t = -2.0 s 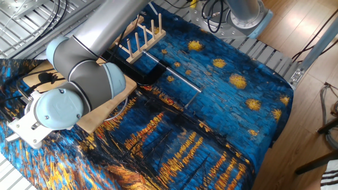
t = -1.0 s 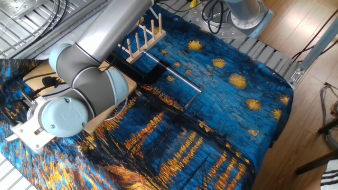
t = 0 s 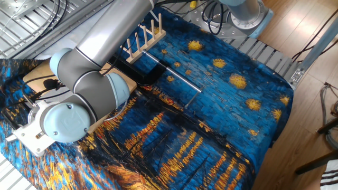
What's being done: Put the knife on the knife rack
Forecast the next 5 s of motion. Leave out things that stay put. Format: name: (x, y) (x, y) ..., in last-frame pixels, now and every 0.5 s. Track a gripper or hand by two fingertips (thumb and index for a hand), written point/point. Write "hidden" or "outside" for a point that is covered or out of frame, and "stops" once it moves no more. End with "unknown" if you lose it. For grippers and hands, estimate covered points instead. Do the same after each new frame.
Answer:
steel cleaver knife: (46, 108) (46, 108) (46, 108) (46, 108) (46, 108) (46, 108) (46, 108) (46, 108) (42, 100) (40, 99) (39, 99)
gripper: (45, 124)/(31, 110) (45, 123)/(31, 109) (46, 122)/(33, 108) (46, 120)/(34, 106) (48, 120)/(35, 106) (48, 120)/(36, 107) (46, 119)/(37, 108) (44, 117)/(35, 107) (37, 109)/(36, 109) (31, 107)/(31, 107) (30, 106)/(26, 102)

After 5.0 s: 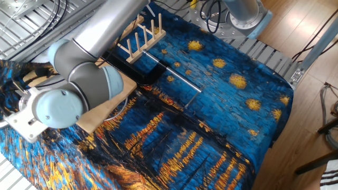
steel cleaver knife: (39, 99) (39, 99) (39, 98) (39, 98) (39, 97) (40, 97) (40, 97) (40, 96) (33, 90) (30, 88) (25, 91)
gripper: (30, 106)/(26, 102) (31, 109)/(20, 99) (31, 108)/(21, 98) (35, 108)/(25, 97) (38, 108)/(29, 98) (39, 109)/(29, 98) (38, 108)/(29, 98) (36, 108)/(27, 98) (29, 103)/(24, 99) (23, 97)/(22, 97) (23, 95)/(22, 95)

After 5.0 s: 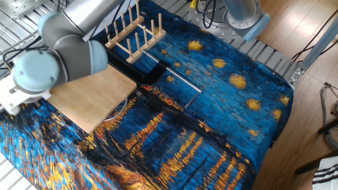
steel cleaver knife: (25, 91) (29, 96) (34, 104) (37, 113) (39, 127) (49, 144) (63, 163) (63, 163) (63, 163) hidden hidden
human hand: outside outside outside outside outside outside outside outside (108, 142)/(107, 136) (98, 148)/(95, 141) (96, 148)/(91, 141)
gripper: (23, 95)/(23, 95) (25, 98)/(25, 97) (25, 106)/(24, 105) (23, 120)/(22, 119) (24, 134)/(24, 134) (32, 145)/(32, 145) (37, 149)/(35, 147) (41, 163)/(30, 153) (40, 184)/(26, 172) (40, 189)/(26, 176) (44, 186)/(30, 172)

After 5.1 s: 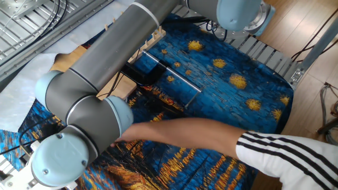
steel cleaver knife: hidden hidden hidden hidden (66, 130) (64, 131) (61, 130) (59, 129) (55, 124) (44, 111) (48, 107)
human hand: (96, 148)/(92, 140) (86, 110)/(80, 102) (85, 110)/(79, 101) (85, 120)/(80, 112) (86, 131)/(82, 122) (90, 130)/(84, 121) (96, 122)/(90, 115) (98, 121)/(91, 114) (106, 125)/(100, 117) (156, 148)/(152, 138) (200, 156)/(200, 146)
gripper: (46, 185)/(33, 171) (51, 180)/(39, 166) (51, 167)/(40, 154) (54, 148)/(43, 135) (55, 136)/(45, 123) (59, 133)/(49, 120) (62, 136)/(52, 123) (62, 138)/(54, 128) (52, 127)/(52, 126) (46, 117)/(46, 117) (42, 113)/(42, 113)

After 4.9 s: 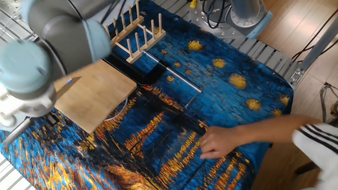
steel cleaver knife: (48, 107) (48, 114) (46, 124) (40, 131) (36, 136) (42, 137) (48, 138) (55, 135) (69, 116) (82, 96) (86, 88)
gripper: (42, 112)/(42, 112) (45, 122)/(45, 122) (39, 136)/(39, 135) (24, 148)/(23, 147) (15, 159)/(15, 159) (21, 161)/(21, 160) (35, 157)/(35, 157) (42, 156)/(41, 156) (57, 146)/(57, 145) (74, 111)/(74, 110) (79, 99)/(79, 98)

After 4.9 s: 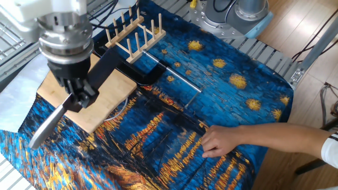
steel cleaver knife: (86, 89) (88, 81) (91, 55) (94, 54) (97, 53) (99, 53) (100, 58) (100, 58) (104, 61) (108, 65) (132, 73)
wooden peg knife rack: (135, 35) (135, 35) (135, 35) (143, 39) (151, 43) (171, 71) (178, 92) (175, 96) stops
black C-clamp: (145, 72) (145, 72) (145, 72) (153, 76) (161, 81) (168, 113) (161, 135) (146, 132) (141, 131) stops
wooden cutting board: (86, 90) (86, 90) (86, 90) (86, 90) (86, 90) (85, 90) (82, 92) (80, 93) stops
human hand: (202, 156)/(202, 146) (202, 156)/(202, 146) (202, 156)/(202, 146) (202, 132)/(201, 122) (203, 109)/(200, 98) (203, 145)/(200, 135) (186, 178)/(186, 167) (161, 170)/(160, 162) (187, 159)/(185, 153) (204, 159)/(204, 153) (204, 160)/(205, 154)
gripper: (77, 101)/(77, 101) (78, 97)/(78, 97) (87, 67)/(86, 67) (96, 53)/(96, 53) (101, 47)/(101, 46) (103, 49)/(103, 48) (105, 58)/(105, 58) (105, 60)/(105, 60) (109, 58)/(108, 58) (113, 61)/(113, 61) (135, 69)/(135, 69)

